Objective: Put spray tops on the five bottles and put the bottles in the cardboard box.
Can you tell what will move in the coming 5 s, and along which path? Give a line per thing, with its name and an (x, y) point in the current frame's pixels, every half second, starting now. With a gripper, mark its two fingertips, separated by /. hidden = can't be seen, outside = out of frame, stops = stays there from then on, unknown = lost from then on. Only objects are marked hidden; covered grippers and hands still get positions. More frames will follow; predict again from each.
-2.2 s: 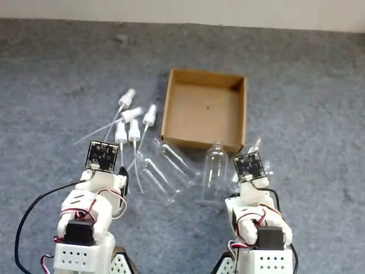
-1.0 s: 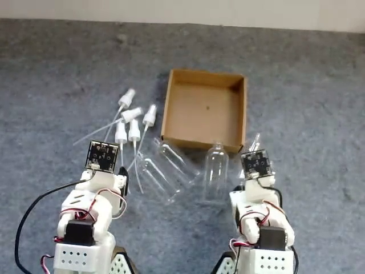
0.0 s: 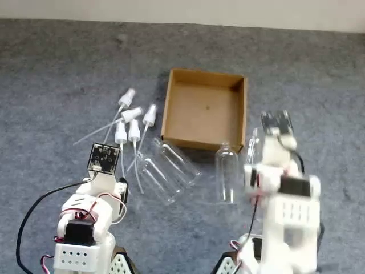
clear plastic bottle: (252, 158) (252, 158) hidden (292, 174) stops
right gripper: (255, 168)/(270, 168) (249, 160)/(262, 160) (284, 172)/(297, 177) (289, 179)/(301, 184) outside outside outside outside outside outside outside

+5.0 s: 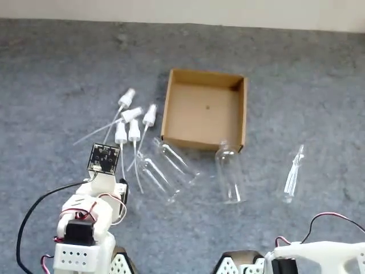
white spray top with tube: (120, 113) (120, 113) (120, 113) (120, 113) (120, 113) (120, 113) (118, 114) (96, 105) (92, 116) (107, 164) (108, 179)
left gripper: (115, 178)/(122, 178) (115, 178)/(122, 178) (99, 170)/(107, 172) (73, 156)/(81, 163) (74, 111)/(93, 123) (115, 91)/(130, 95) (117, 101)/(128, 104) (97, 89)/(107, 91) (93, 96)/(104, 99) (106, 146)/(117, 150) (108, 161)/(119, 165)
right gripper: outside (345, 178)/(359, 187) (337, 170)/(354, 181) (324, 157)/(344, 170) (326, 162)/(348, 175) (321, 163)/(343, 169) (321, 163)/(343, 169) (322, 163)/(349, 171) (327, 163)/(353, 173) (329, 166)/(355, 173) (318, 171)/(345, 178)

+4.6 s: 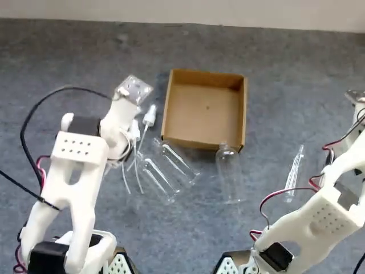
clear plastic bottle: (292, 174) (292, 174) (290, 173) (289, 173) (290, 173) (290, 173) (290, 173) (288, 172) (286, 172) stops
white spray top with tube: (109, 174) (108, 180) (108, 181) (107, 183) (105, 183) (103, 181) (101, 179) (100, 179) (94, 158) (87, 132) (80, 105)
left gripper: (108, 156)/(119, 160) (108, 162)/(119, 166) (108, 163)/(119, 167) (104, 161)/(116, 164) (100, 160)/(114, 163) (101, 161)/(114, 165) (101, 162)/(114, 167) (101, 164)/(113, 167) (87, 142)/(101, 141) (69, 116)/(87, 109) (51, 89)/(72, 77)
right gripper: (329, 167)/(356, 174) (315, 172)/(342, 179) (311, 167)/(335, 175) (308, 169)/(331, 175) (308, 171)/(331, 175) (308, 172)/(330, 175) (308, 172)/(330, 175) (306, 174)/(327, 180) (260, 172)/(279, 174) (203, 170)/(222, 164) (146, 167)/(164, 155)

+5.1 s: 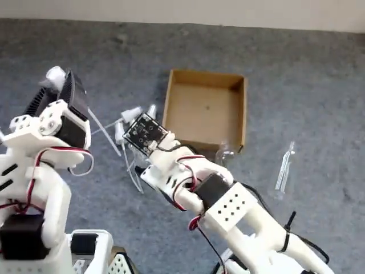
clear plastic bottle: (145, 164) (147, 167) (149, 170) (155, 166) (158, 165) (163, 159) (179, 130) (179, 115) (166, 113) (180, 93) (185, 75)
white spray top with tube: (78, 100) (95, 109) (111, 118) (135, 136) (142, 141) (149, 136) (171, 110) (173, 95) (160, 94) (178, 75) (185, 59)
left gripper: (48, 83)/(70, 70) (70, 91)/(90, 81) (93, 100)/(111, 92) (120, 114)/(138, 110) (127, 120)/(145, 117) (128, 125)/(154, 126) (119, 126)/(149, 124) (119, 130)/(152, 131) (132, 136)/(168, 147) (130, 131)/(172, 136) (119, 120)/(149, 119)
right gripper: (135, 167)/(152, 153) (135, 169)/(153, 156) (135, 171)/(155, 158) (141, 168)/(161, 155) (143, 164)/(164, 153) (149, 158)/(169, 147) (164, 129)/(186, 120) (162, 113)/(186, 104) (149, 114)/(174, 103) (165, 93)/(189, 85) (172, 72)/(196, 68)

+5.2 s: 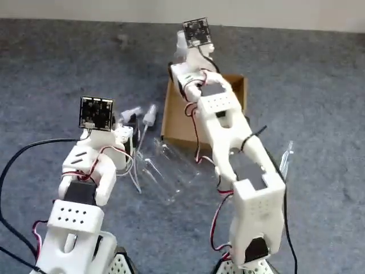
white spray top with tube: (182, 55) (184, 57) (185, 58) (185, 61) hidden hidden hidden (186, 63) stops
right gripper: (170, 66)/(193, 63) (171, 67)/(194, 65) (171, 68)/(194, 66) (171, 69)/(195, 67) (169, 74)/(198, 69) (170, 64)/(201, 59) (217, 81)/(248, 77) (281, 100)/(311, 100) (276, 135)/(308, 139) (276, 159)/(307, 166) (285, 167)/(311, 173)

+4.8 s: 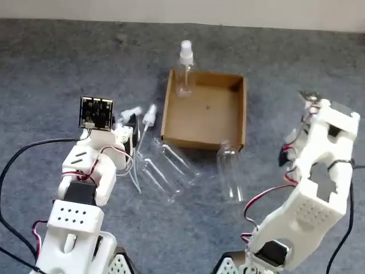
white spray top with tube: (116, 122) (116, 122) (116, 122) (116, 122) (116, 122) (113, 121) (100, 120) hidden hidden (89, 120) (91, 117)
left gripper: (113, 116)/(134, 114) (113, 116)/(134, 114) (113, 116)/(134, 114) (88, 126)/(107, 128) (110, 105)/(125, 112) (121, 109)/(133, 116) (105, 106)/(115, 112) (100, 119)/(110, 124) (94, 117)/(105, 122) (87, 101)/(102, 104) (73, 97)/(96, 96)
right gripper: (281, 166)/(308, 171) (292, 170)/(315, 176) (294, 170)/(315, 176) (292, 170)/(314, 177) (291, 171)/(313, 178) (292, 172)/(313, 179) (296, 174)/(317, 181) (297, 175)/(318, 182) (294, 169)/(316, 175) (266, 133)/(289, 135) (175, 146)/(197, 135)

